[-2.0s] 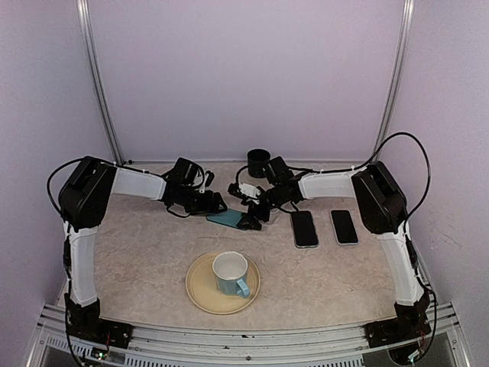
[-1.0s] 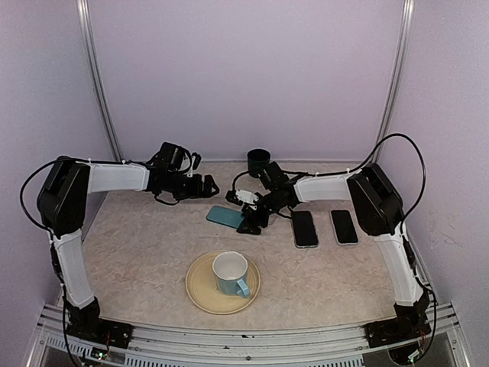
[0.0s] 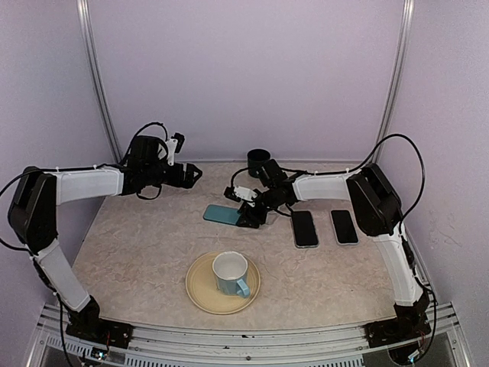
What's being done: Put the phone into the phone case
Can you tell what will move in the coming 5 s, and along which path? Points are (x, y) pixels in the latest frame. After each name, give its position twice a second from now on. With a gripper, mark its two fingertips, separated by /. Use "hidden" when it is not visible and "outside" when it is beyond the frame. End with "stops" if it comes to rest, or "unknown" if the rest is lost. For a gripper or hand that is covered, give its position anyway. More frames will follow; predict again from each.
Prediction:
teal phone: (224, 216) (224, 216) (224, 216) (224, 216) (224, 216) (225, 216) (227, 216) (227, 216) (227, 216) (228, 218) (237, 224)
robot's left gripper: (178, 169)/(201, 174) (186, 165)/(205, 180) (192, 161)/(211, 175) (185, 161)/(207, 174) (180, 159)/(203, 174) (180, 156)/(203, 171) (183, 155)/(206, 171) (179, 148)/(205, 159) (184, 186)/(208, 188) (200, 205)/(221, 203) (212, 208)/(231, 206)
robot's right gripper: (238, 226)/(242, 211) (236, 221)/(242, 200) (240, 230)/(246, 211) (240, 227)/(246, 212) (241, 224)/(247, 212) (248, 231)/(255, 218) (240, 223)/(251, 205) (232, 227)/(244, 209) (230, 231)/(241, 212) (233, 232)/(244, 215) (237, 236)/(248, 218)

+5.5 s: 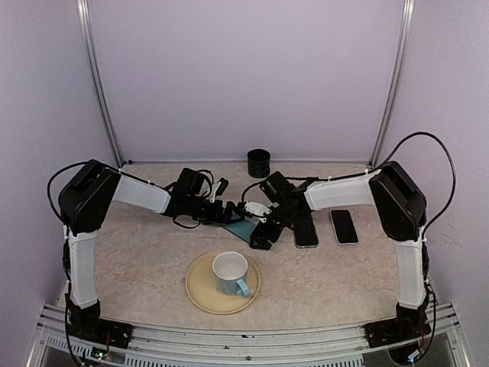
teal phone: (245, 232) (252, 236) (256, 239) (256, 239) (256, 239) (255, 237) (251, 232) (250, 222) (248, 217) (245, 214) (243, 214)
robot's left gripper: (226, 221)/(244, 220) (237, 229)/(254, 229) (228, 227)/(246, 225) (205, 200)/(225, 197) (176, 181)/(202, 180) (173, 163)/(198, 167) (187, 161)/(206, 184) (199, 169)/(210, 200) (206, 180)/(210, 211) (213, 190)/(212, 219) (223, 193)/(221, 215)
robot's right gripper: (251, 247)/(263, 229) (266, 258)/(279, 238) (261, 254)/(274, 235) (259, 254)/(272, 235) (259, 253)/(271, 236) (259, 249)/(270, 233) (256, 243)/(266, 227) (256, 234)/(266, 220) (253, 230)/(263, 216) (252, 224)/(261, 211) (250, 225)/(259, 212)

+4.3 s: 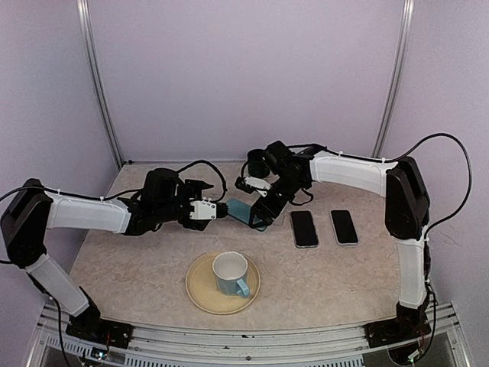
teal phone: (246, 214) (244, 214) (243, 214) (242, 213) (244, 215) (244, 211) (244, 183) (244, 180) (245, 189) (246, 198) (246, 201)
robot's left gripper: (212, 187)/(212, 216) (220, 191)/(219, 216) (227, 199)/(225, 214) (228, 205)/(228, 208) (230, 208)/(229, 210) (226, 207)/(226, 209) (229, 188)/(229, 190) (228, 189)/(228, 191) (230, 207)/(230, 209) stops
robot's right gripper: (252, 225)/(262, 212) (251, 225)/(260, 212) (248, 223)/(257, 211) (248, 224)/(256, 212) (249, 225)/(257, 213) (251, 198)/(264, 180) (266, 189)/(280, 167) (269, 190)/(277, 163) (262, 188)/(265, 165) (256, 197)/(257, 183) (255, 197)/(255, 195)

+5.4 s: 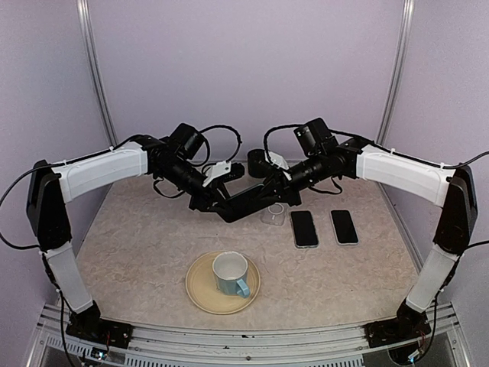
teal phone: (246, 203) (252, 195) (260, 185) (262, 175) (257, 169) (254, 167) (252, 172) (251, 173) (247, 176) (235, 180) (219, 186)
robot's left gripper: (231, 205)/(231, 212) (227, 178)/(229, 200) (206, 142)/(220, 166) (210, 151)/(223, 161) (230, 161)/(235, 170) (246, 172)/(248, 177) (248, 173)/(249, 176) (250, 175)/(250, 175) (249, 182)/(249, 182) (235, 177)/(235, 176) (219, 188)/(220, 187)
robot's right gripper: (255, 199)/(255, 197) (255, 195)/(255, 194) (271, 183)/(272, 181) (278, 167)/(278, 165) (274, 160)/(274, 159) (270, 165)/(270, 164) (268, 169)/(268, 168) (268, 169)/(267, 168) (268, 163)/(270, 152) (276, 153)/(285, 145) (269, 174)/(277, 168)

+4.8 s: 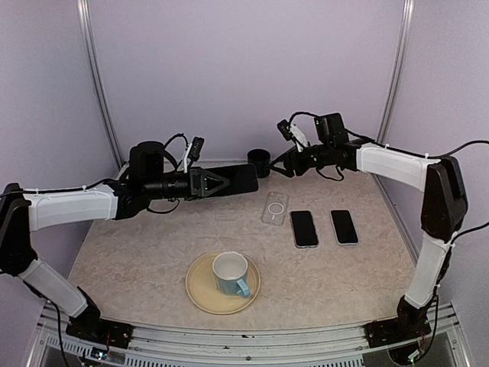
teal phone: (226, 181) (215, 188) (213, 191) (213, 193) (213, 194) (211, 197) (209, 200) (207, 202) (210, 210) (217, 213) (225, 214)
clear phone case: (274, 209) (274, 209) (274, 209) (274, 209) (273, 209) (269, 209) (265, 209) (253, 218) (251, 222) stops
robot's left gripper: (227, 182)/(227, 182) (216, 189)/(216, 189) (214, 192)/(214, 191) (213, 195)/(214, 195) (215, 197)/(215, 197) (215, 199)/(216, 199) (213, 202)/(214, 201) (212, 204)/(213, 204) (211, 208)/(212, 207) (218, 223)/(219, 222) (226, 215)/(227, 214)
robot's right gripper: (271, 166)/(281, 159) (272, 180)/(279, 175) (276, 193)/(282, 188) (277, 194)/(284, 189) (279, 196)/(284, 193) (280, 197)/(281, 197) (283, 203)/(284, 203) (266, 210)/(273, 209) (265, 217)/(273, 216) (261, 216)/(271, 215) (264, 213)/(275, 212)

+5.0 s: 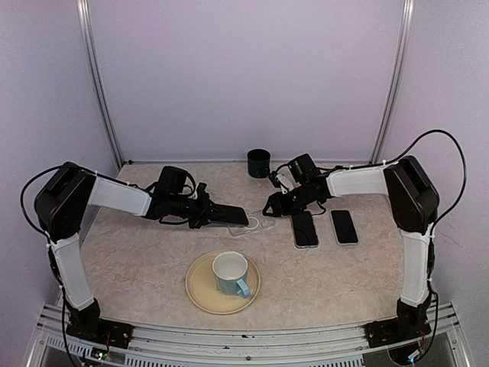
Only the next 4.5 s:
teal phone: (225, 214) (231, 211) (233, 212) (234, 214) (237, 216) (239, 217) (239, 217) (240, 218) (240, 218) (240, 213)
clear phone case: (251, 223) (250, 224) (246, 225) (242, 226) (242, 226) stops
robot's left gripper: (225, 216)/(225, 215) (232, 214)/(232, 213) (233, 214)/(234, 213) (233, 217)/(234, 216) (237, 217)/(237, 216) (238, 218)/(239, 217) (239, 219)/(240, 217) (239, 220)/(240, 219) (238, 219)/(239, 218) (238, 214)/(238, 213)
robot's right gripper: (265, 213)/(276, 212) (264, 219)/(275, 218) (259, 218)/(270, 217) (256, 220)/(266, 219) (256, 215)/(266, 215) (256, 218)/(265, 218) (253, 219)/(263, 219) (252, 219)/(262, 219) (252, 218)/(262, 219) (260, 215)/(269, 217)

